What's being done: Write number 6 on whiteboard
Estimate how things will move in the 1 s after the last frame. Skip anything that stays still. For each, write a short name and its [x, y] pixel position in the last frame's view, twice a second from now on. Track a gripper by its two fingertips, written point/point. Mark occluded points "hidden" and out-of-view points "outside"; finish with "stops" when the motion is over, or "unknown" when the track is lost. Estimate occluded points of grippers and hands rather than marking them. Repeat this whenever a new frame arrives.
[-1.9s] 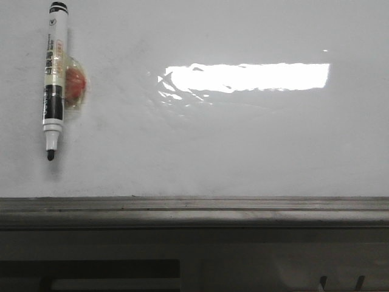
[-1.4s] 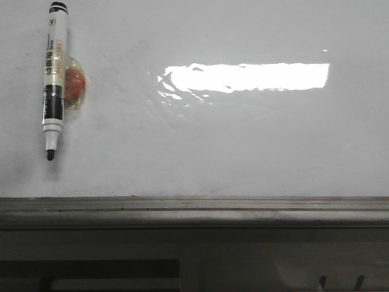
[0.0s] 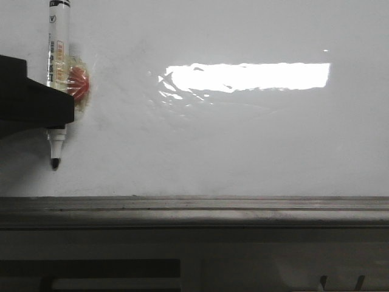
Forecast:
whiteboard marker with taped red magnet: [60, 82] [87, 72] [108, 64]
left gripper: [74, 109]/[67, 112] [91, 112]/[84, 112] [105, 113]/[97, 112]

